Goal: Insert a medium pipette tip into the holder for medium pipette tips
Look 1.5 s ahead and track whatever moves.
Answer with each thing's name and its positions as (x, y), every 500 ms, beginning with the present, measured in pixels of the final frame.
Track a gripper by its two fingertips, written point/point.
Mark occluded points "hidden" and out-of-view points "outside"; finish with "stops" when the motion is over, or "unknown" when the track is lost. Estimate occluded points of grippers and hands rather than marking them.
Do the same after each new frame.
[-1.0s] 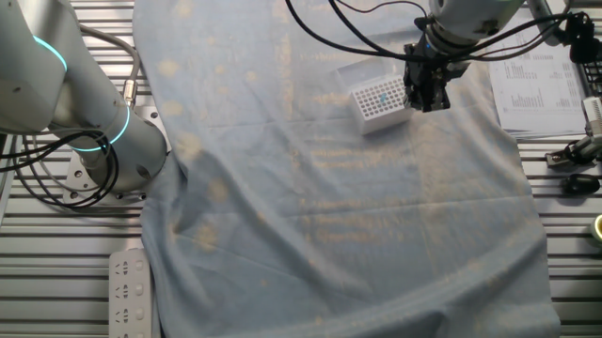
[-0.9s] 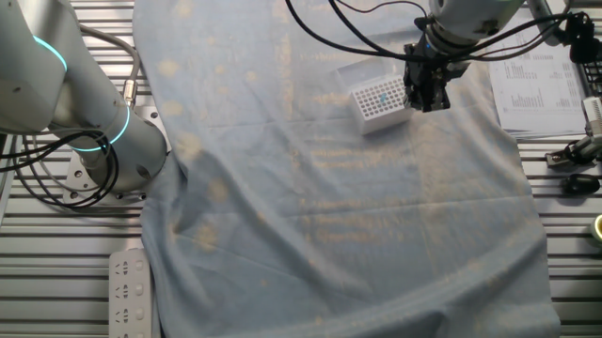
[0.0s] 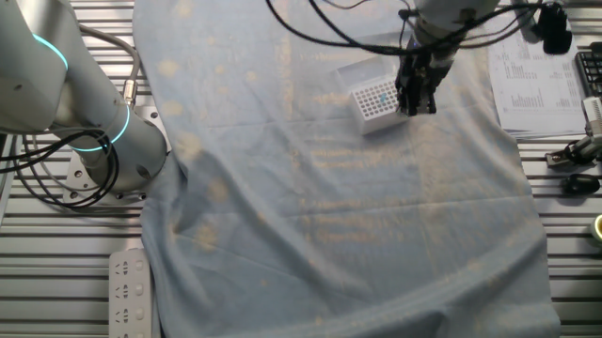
gripper: (400, 119)/(400, 119) (397, 132)/(397, 132) stops

